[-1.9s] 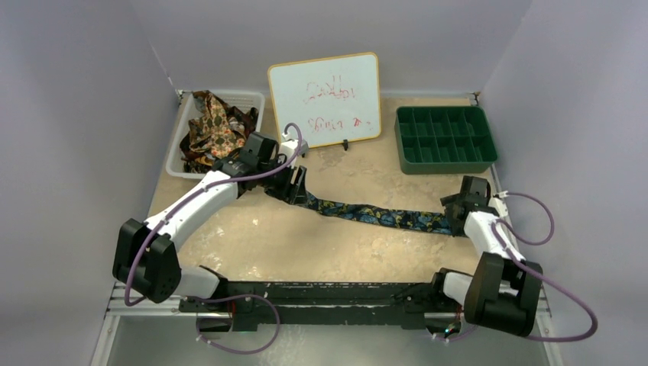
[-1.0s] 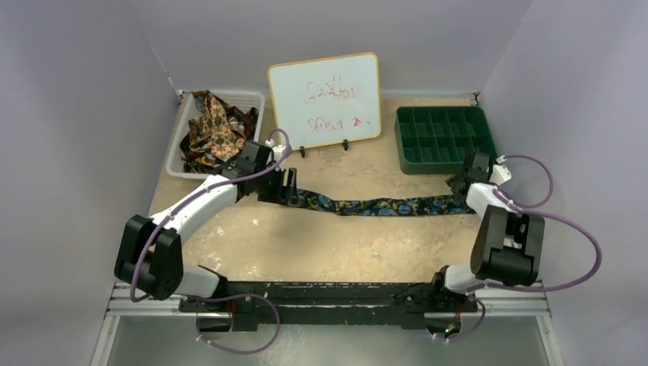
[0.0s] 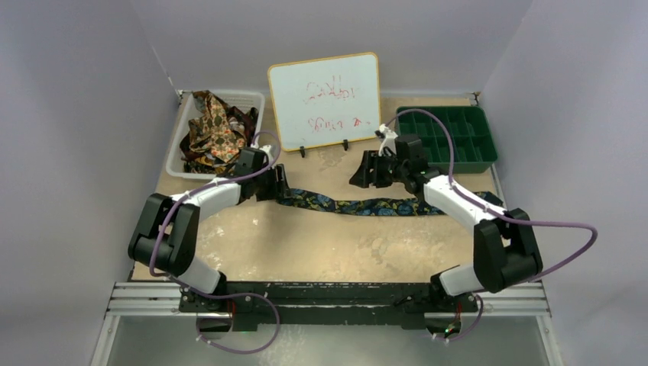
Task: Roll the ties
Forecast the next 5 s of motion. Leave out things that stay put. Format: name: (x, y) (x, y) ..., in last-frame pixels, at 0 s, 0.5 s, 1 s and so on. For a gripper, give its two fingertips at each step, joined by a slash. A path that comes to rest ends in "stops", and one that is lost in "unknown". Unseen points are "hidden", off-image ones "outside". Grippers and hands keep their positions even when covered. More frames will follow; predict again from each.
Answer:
robot's left gripper: (278, 196)/(291, 194) (276, 201)/(283, 200) (266, 208)/(273, 207) (258, 212)/(272, 208) (264, 214)/(269, 212) (258, 209)/(271, 205) (251, 207)/(267, 202) (250, 208)/(267, 203) (250, 208)/(267, 203) (252, 206)/(274, 200) (257, 205)/(276, 199)
robot's right gripper: (351, 181)/(363, 180) (336, 196)/(348, 193) (335, 201)/(346, 197) (333, 211)/(338, 208) (329, 198)/(342, 188) (321, 201)/(328, 187) (322, 210)/(327, 195) (324, 211)/(327, 203) (322, 210)/(323, 209) (322, 203)/(329, 193) (367, 192)/(383, 194)

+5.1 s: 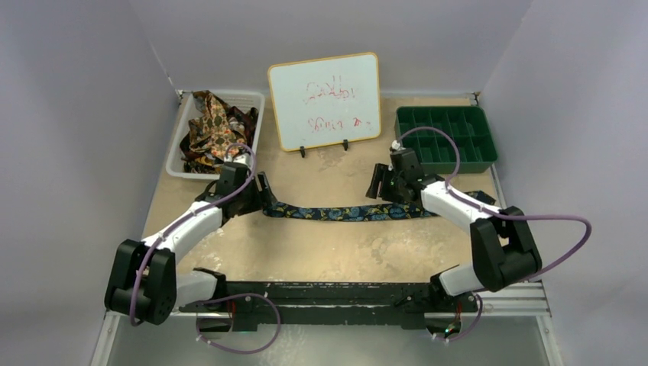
blue floral tie: (383, 212) (383, 212) (383, 215) (383, 219) (383, 223) (383, 228) (387, 221) (392, 215) stops
robot's left gripper: (257, 206)/(276, 200) (255, 209)/(274, 204) (254, 209)/(273, 203) (254, 208)/(273, 202) (254, 208)/(272, 202) (254, 211)/(273, 205) (253, 210)/(272, 203) (253, 213)/(273, 206) (255, 214)/(275, 206) (261, 218)/(278, 212) (248, 218)/(267, 209)
robot's right gripper: (367, 194)/(383, 197) (374, 192)/(390, 197) (379, 198)/(392, 202) (383, 207)/(394, 211) (386, 216)/(395, 220) (395, 213)/(405, 221) (410, 213)/(419, 223) (418, 200)/(425, 209) (414, 186)/(428, 199) (337, 191)/(345, 192) (285, 209)/(289, 207)

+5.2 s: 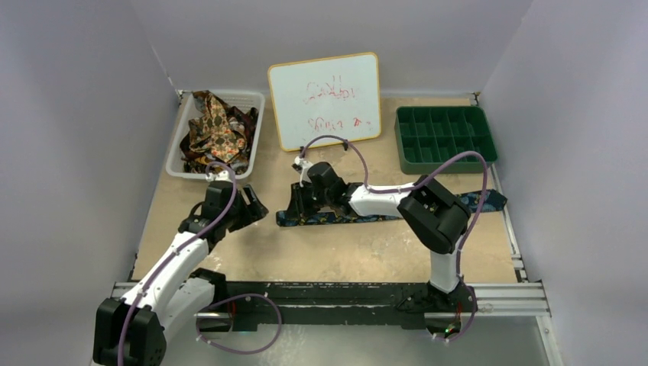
robot's left gripper: (248, 219)/(267, 210) (264, 223)/(280, 216) (274, 219)/(282, 214) (275, 220)/(277, 219) (275, 222)/(276, 221) (275, 222)/(277, 221) (271, 223)/(277, 219) (263, 219)/(276, 211) stops
robot's right gripper: (286, 216)/(289, 215) (291, 221)/(293, 221) (290, 222)/(293, 221) (293, 213)/(299, 211) (311, 217)/(314, 217) (344, 198)/(355, 199) (334, 200)/(356, 192) (332, 219)/(341, 198) (328, 230)/(334, 211) (331, 226)/(335, 215) (315, 194)/(334, 177)

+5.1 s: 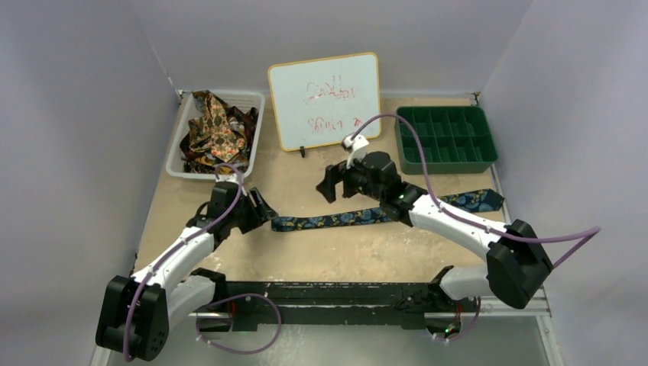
robot's right gripper: (318, 185)/(341, 174) (354, 177)/(378, 186) (378, 190)/(400, 203) (381, 195)/(399, 204) (381, 203)/(396, 210) (366, 191)/(374, 194) (316, 211)/(320, 211) (296, 210)/(300, 210) (287, 218)/(290, 218) (290, 221)/(292, 221) (291, 221)/(293, 221)

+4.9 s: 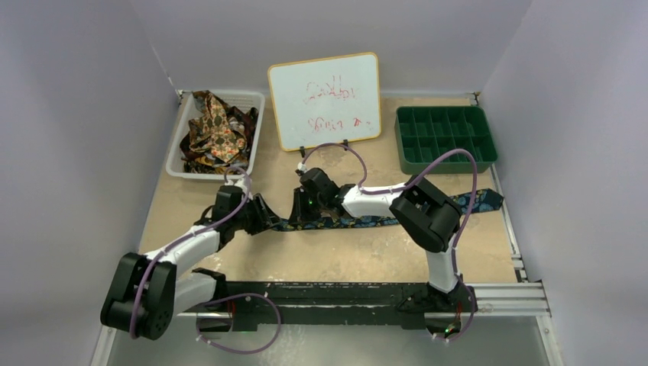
robot's left gripper: (273, 224)/(281, 220) (276, 224)/(283, 220) (276, 225)/(279, 223) (277, 226)/(278, 226) (273, 225)/(274, 224) (272, 222)/(273, 221) (273, 222)/(274, 221) (286, 210)/(287, 210) (292, 211)/(294, 211) (293, 211)/(295, 211) (300, 210)/(302, 210)
robot's right gripper: (291, 221)/(293, 221) (291, 222)/(292, 221) (290, 222)/(292, 222) (291, 223)/(295, 223) (296, 219)/(298, 219) (298, 220)/(298, 220) (298, 222)/(298, 222) (297, 222)/(297, 222) (297, 223)/(297, 223) (307, 214)/(307, 214) (310, 222)/(310, 222)

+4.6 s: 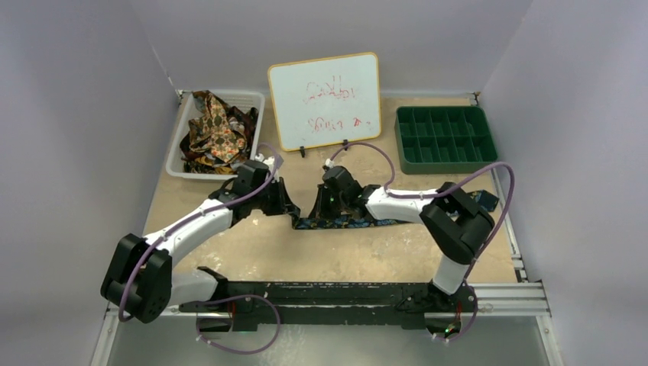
robot's left gripper: (295, 210)/(296, 209) (303, 211)/(305, 211) (313, 215)/(317, 215) (312, 209)/(330, 209) (279, 197)/(299, 194) (280, 207)/(300, 203) (285, 217)/(303, 212) (291, 221)/(305, 217) (300, 223)/(307, 221) stops
robot's right gripper: (310, 217)/(310, 217) (311, 221)/(311, 221) (342, 204)/(344, 204) (335, 203)/(340, 205) (318, 209)/(329, 213) (320, 215)/(322, 216) (324, 220)/(324, 220) (324, 221)/(324, 221) (323, 220)/(324, 220) (324, 220)/(324, 220) (321, 206)/(330, 207)

